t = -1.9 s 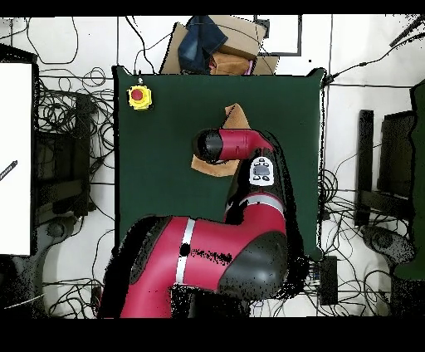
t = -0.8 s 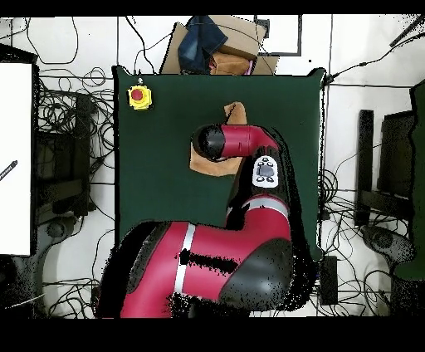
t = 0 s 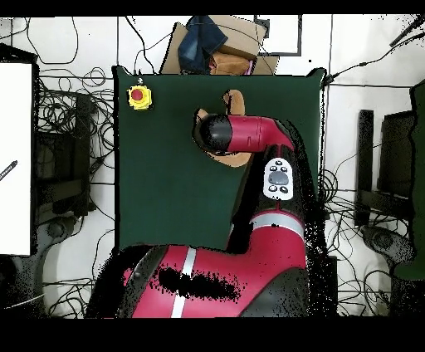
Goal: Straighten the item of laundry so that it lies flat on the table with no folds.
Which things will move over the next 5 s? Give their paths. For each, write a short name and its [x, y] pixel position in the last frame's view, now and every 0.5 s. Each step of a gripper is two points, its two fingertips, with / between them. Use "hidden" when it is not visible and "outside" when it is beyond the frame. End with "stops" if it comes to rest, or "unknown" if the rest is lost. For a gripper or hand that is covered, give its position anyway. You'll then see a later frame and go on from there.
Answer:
tan towel: [225, 133] [227, 136] [228, 139] [228, 149] [226, 170] [226, 182] [228, 183] [228, 183] [228, 183] [227, 182] [224, 181]
gripper: [232, 129]/[232, 129] [233, 133]/[233, 133] [235, 133]/[236, 133] [234, 148]/[234, 148] [231, 172]/[231, 172] [233, 182]/[233, 182] [234, 182]/[234, 182] [234, 182]/[234, 182] [233, 182]/[234, 182] [227, 183]/[239, 183] [227, 184]/[240, 183]

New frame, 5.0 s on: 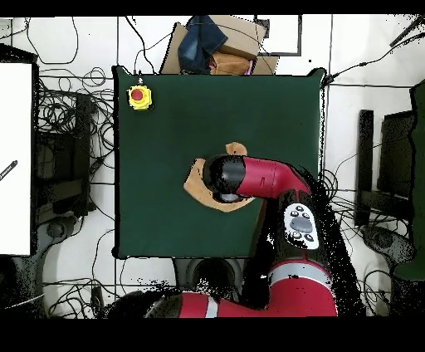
gripper: [227, 184]/[240, 183] [227, 183]/[240, 183] [228, 180]/[241, 179] [226, 169]/[238, 169] [225, 167]/[236, 167] [227, 161]/[239, 160] [229, 155]/[241, 154] [230, 150]/[242, 149] [232, 141]/[244, 140] [233, 139]/[244, 138] [231, 144]/[242, 142]

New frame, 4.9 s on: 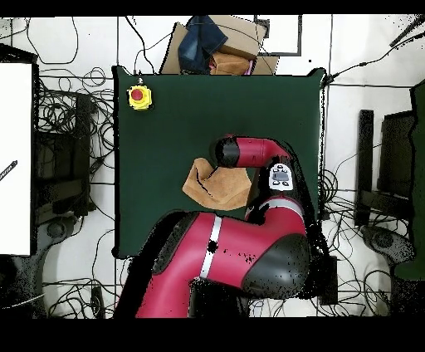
gripper: [232, 143]/[242, 141] [231, 147]/[242, 145] [231, 147]/[242, 146] [231, 147]/[242, 146] [231, 147]/[242, 146] [232, 147]/[241, 146] [237, 147]/[237, 147] [237, 147]/[237, 147] [235, 146]/[240, 146] [237, 137]/[248, 135] [239, 132]/[250, 131]

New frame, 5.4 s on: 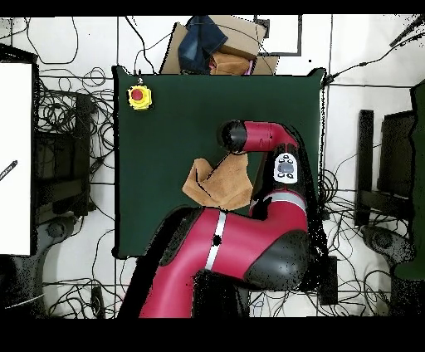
gripper: [239, 134]/[250, 133] [239, 140]/[249, 139] [234, 145]/[245, 143] [229, 143]/[240, 141] [234, 139]/[245, 137] stops

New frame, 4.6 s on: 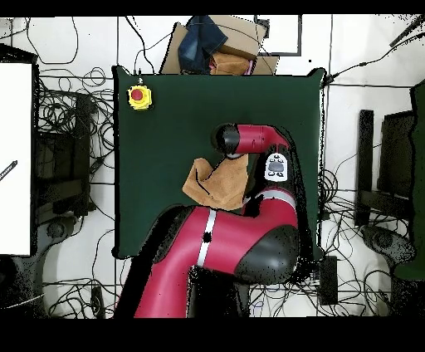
gripper: [234, 141]/[245, 140] [235, 139]/[245, 138] [234, 150]/[245, 149] [234, 155]/[245, 153] [233, 154]/[244, 153] [233, 154]/[244, 153] [239, 154]/[239, 154] [239, 154]/[239, 154] [239, 153]/[239, 153] [242, 148]/[242, 148] [243, 147]/[243, 147]

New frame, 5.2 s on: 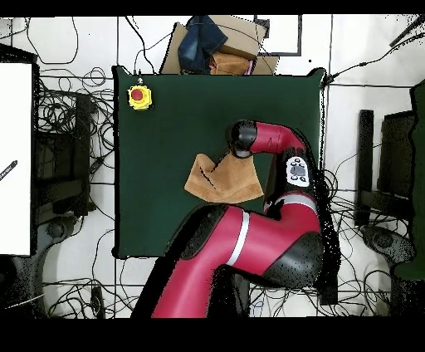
tan towel: [226, 175] [228, 172] [230, 169] [232, 167] stops
gripper: [244, 143]/[244, 143] [246, 139]/[246, 139] [248, 133]/[248, 133] [251, 130]/[251, 130] [252, 130]/[252, 130] [252, 129]/[252, 129] [252, 129]/[252, 129] [250, 129]/[260, 128] [250, 128]/[261, 128] [249, 132]/[261, 131] [251, 130]/[264, 129]

